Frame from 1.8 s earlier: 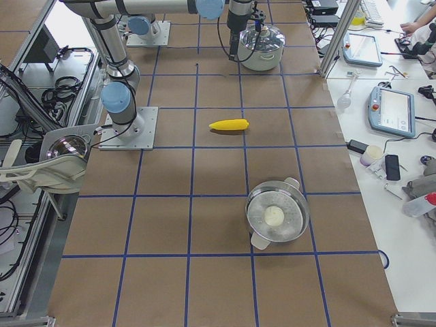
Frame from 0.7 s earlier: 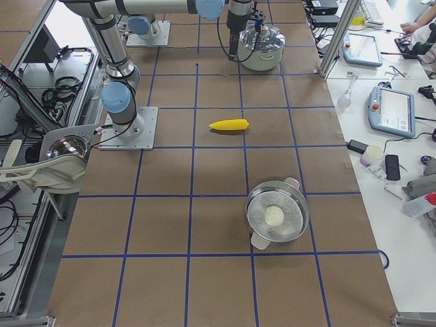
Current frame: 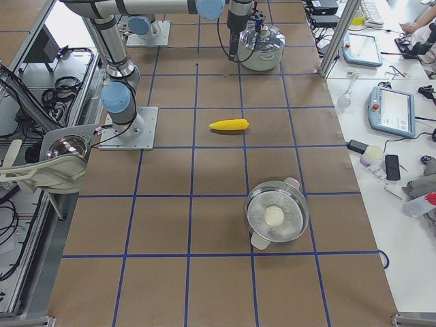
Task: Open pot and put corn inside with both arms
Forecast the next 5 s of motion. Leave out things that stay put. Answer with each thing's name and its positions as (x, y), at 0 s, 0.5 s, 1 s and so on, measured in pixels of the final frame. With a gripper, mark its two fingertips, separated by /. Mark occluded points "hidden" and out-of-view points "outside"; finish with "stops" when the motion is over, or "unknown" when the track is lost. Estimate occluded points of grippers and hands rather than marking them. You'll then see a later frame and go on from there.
left gripper: (232, 60)/(233, 56) (232, 60)/(233, 56) (232, 60)/(233, 56) (233, 60)/(233, 56) (233, 60)/(234, 56) (237, 61)/(238, 57) (240, 82)/(241, 77) (241, 99)/(242, 94) (240, 110)/(241, 105) (238, 121)/(239, 115) (238, 129)/(238, 123)

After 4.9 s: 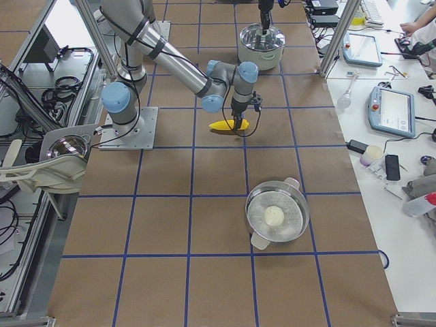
yellow corn cob: (230, 125) (234, 122) (237, 119) (244, 108) (260, 65) (262, 38) (262, 37) (262, 36) (262, 42) (262, 46) (262, 46)
glass pot lid: (262, 36) (259, 26) (256, 16) (252, 8) (244, 6) (240, 10) (238, 14) (236, 19) (235, 22) stops
left gripper: (237, 129)/(238, 123) (240, 127)/(241, 121) (243, 125)/(244, 118) (250, 113)/(250, 107) (265, 69)/(266, 63) (267, 39)/(268, 35) (267, 38)/(268, 33) (267, 37)/(268, 32) (268, 36)/(269, 31) (266, 38)/(266, 33) (255, 45)/(256, 41)
right gripper: (265, 33)/(265, 29) (262, 23)/(262, 18) (258, 12)/(258, 8) (255, 3)/(255, 0) outside outside outside (236, 16)/(236, 12) (236, 19)/(236, 15) (236, 21)/(236, 17) outside

